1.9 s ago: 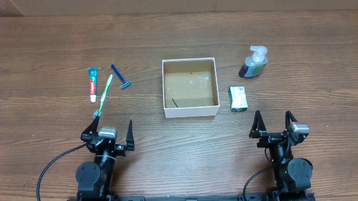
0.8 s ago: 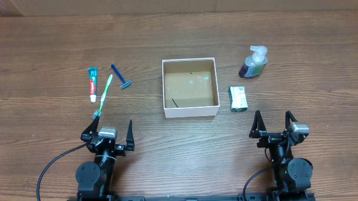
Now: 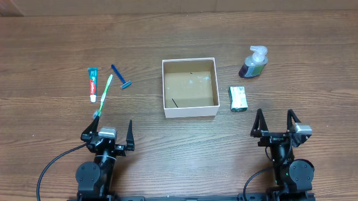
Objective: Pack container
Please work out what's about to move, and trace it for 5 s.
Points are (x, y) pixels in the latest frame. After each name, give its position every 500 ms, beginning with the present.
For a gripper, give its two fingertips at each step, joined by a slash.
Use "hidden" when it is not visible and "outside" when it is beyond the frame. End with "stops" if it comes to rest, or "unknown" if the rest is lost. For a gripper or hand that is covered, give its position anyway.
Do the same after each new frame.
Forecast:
clear soap pump bottle: (254, 63) (254, 63) (254, 63) (254, 63) (254, 63) (254, 64) (249, 67) (252, 56) (199, 65) (182, 70) (178, 74)
robot's right gripper: (259, 110)/(288, 111) (268, 76)/(303, 75) (250, 46)/(281, 47) (249, 52)/(277, 50) (242, 55)/(267, 50) (246, 54)/(259, 51) (249, 53)/(254, 52) (258, 39)/(263, 39) (202, 45)/(207, 45) (186, 53)/(191, 54) (181, 58)/(186, 59)

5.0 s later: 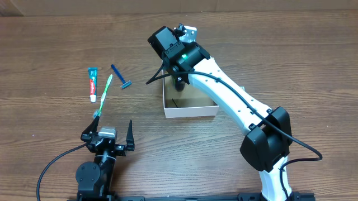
clear soap pump bottle: (178, 74) (175, 74) (172, 74) stops
green wrapped soap bar: (238, 98) (238, 98) (238, 98) (238, 98) (238, 98) (238, 98) (238, 98) (240, 98) (244, 97) (221, 80) (203, 69)
robot's right gripper: (181, 58)/(186, 59) (178, 61)/(182, 62) (169, 59)/(185, 62) (160, 51)/(187, 54) (236, 32)/(266, 43) (237, 71)/(265, 78) (227, 96)/(252, 100) (238, 99)/(253, 102) (240, 101)/(251, 104) (222, 62)/(233, 63) (199, 70)/(212, 69)

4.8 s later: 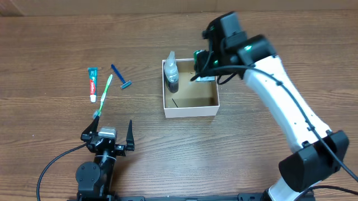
green wrapped soap bar: (204, 66) (202, 72) (201, 78) (199, 83) stops
robot's right gripper: (198, 69)/(210, 67) (198, 71)/(210, 71) (195, 78)/(206, 77) (194, 80)/(207, 79) (195, 63)/(215, 64) (241, 79)/(265, 86) (231, 97)/(254, 102) (223, 99)/(246, 103) (222, 96)/(248, 101) (273, 79)/(296, 93) (279, 79)/(302, 94)

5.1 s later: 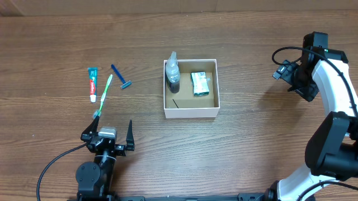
green toothbrush: (103, 97) (103, 97) (103, 97) (103, 97) (103, 97) (105, 94) (115, 82) (125, 69) (130, 61) hidden (198, 89)
robot's left gripper: (99, 118)/(130, 121) (93, 110)/(128, 116) (102, 84)/(132, 85) (104, 85)/(130, 84) (94, 92)/(119, 88) (103, 95)/(120, 94) (110, 95)/(112, 94) (111, 89)/(112, 89) (171, 60)/(172, 60) (200, 86)/(200, 86) (202, 89)/(202, 89)

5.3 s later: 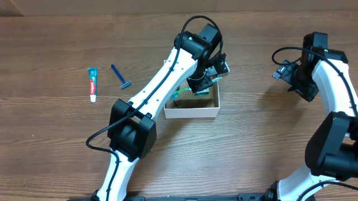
green toothbrush: (196, 88) (191, 89) (185, 89) stops
blue razor: (121, 77) (121, 77) (121, 77) (121, 77) (121, 77) (121, 77) (121, 77) (119, 78) (115, 69) hidden hidden
robot's left gripper: (199, 86)/(199, 86) (197, 87)/(197, 87) (187, 81)/(197, 91) (180, 43)/(195, 52) (109, 61)/(122, 59) (121, 79)/(133, 75) (117, 78)/(129, 73) (116, 81)/(119, 79) (117, 82)/(118, 82) (160, 54)/(161, 54) (192, 96)/(192, 96)

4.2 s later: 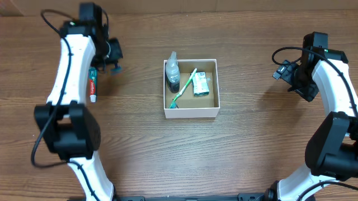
blue razor: (114, 61) hidden hidden hidden (180, 106) stops
Colgate toothpaste tube: (93, 84) (93, 84) (93, 84) (93, 84) hidden (93, 84) (93, 84) (93, 84) (94, 85) (96, 69) (159, 55)
robot's left gripper: (116, 60)/(116, 60) (190, 74)/(190, 75) (189, 102)/(190, 104) (192, 84)/(196, 96) (118, 45)/(148, 56) (65, 80)/(91, 71) (81, 95)/(104, 87) (89, 99)/(109, 92) (96, 92)/(97, 91) (99, 85)/(99, 85) (147, 55)/(148, 55)

